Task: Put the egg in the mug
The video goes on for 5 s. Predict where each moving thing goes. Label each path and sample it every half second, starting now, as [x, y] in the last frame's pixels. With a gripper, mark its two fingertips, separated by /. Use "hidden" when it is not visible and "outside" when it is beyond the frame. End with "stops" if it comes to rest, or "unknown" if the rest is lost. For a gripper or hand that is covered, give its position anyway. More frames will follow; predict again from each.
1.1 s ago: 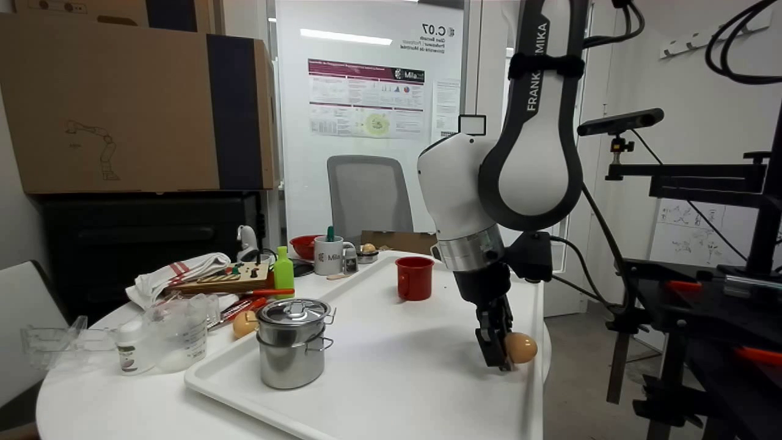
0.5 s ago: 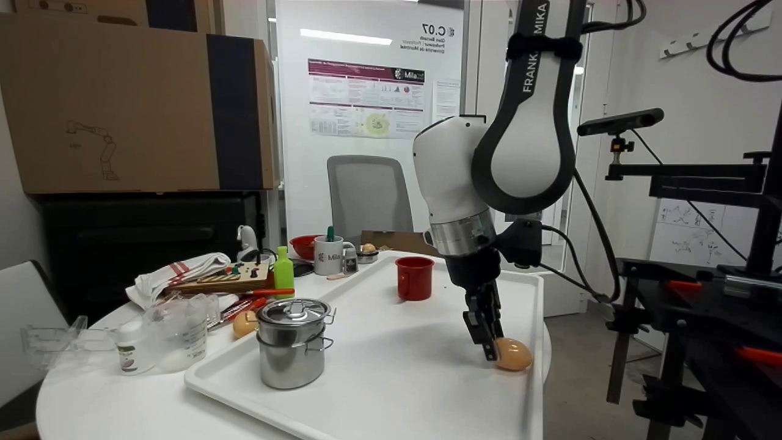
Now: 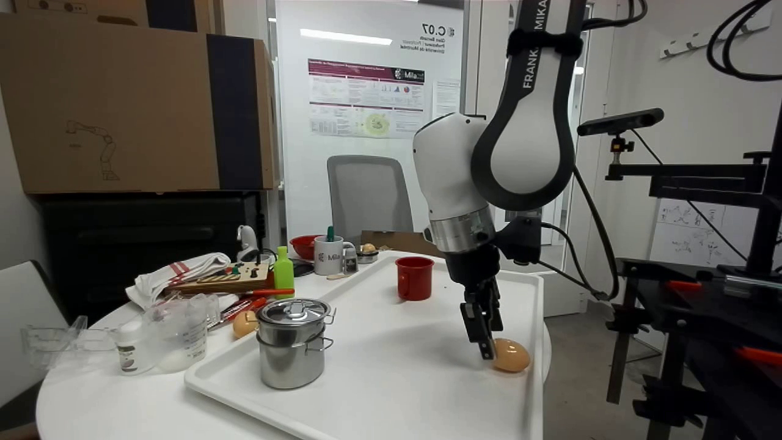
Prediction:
brown egg: [510, 356] [508, 354] [505, 350] [490, 328] [474, 305] [458, 282] [444, 263] [441, 259] [432, 249] [420, 243] [416, 240]
gripper: [497, 333]/[489, 359] [508, 331]/[500, 364] [516, 343]/[511, 365] [515, 343]/[512, 360] [493, 317]/[488, 332] [465, 274]/[458, 287] [452, 258]/[445, 270] [453, 260]/[445, 271] [443, 247]/[432, 254] [431, 243]/[419, 249] [426, 237]/[415, 244]

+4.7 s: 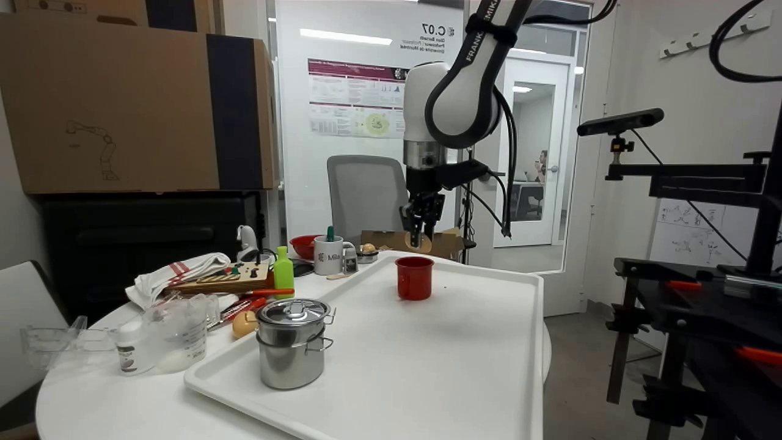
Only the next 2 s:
brown egg: [418, 242] [414, 239] [415, 248] [415, 258] [415, 265]

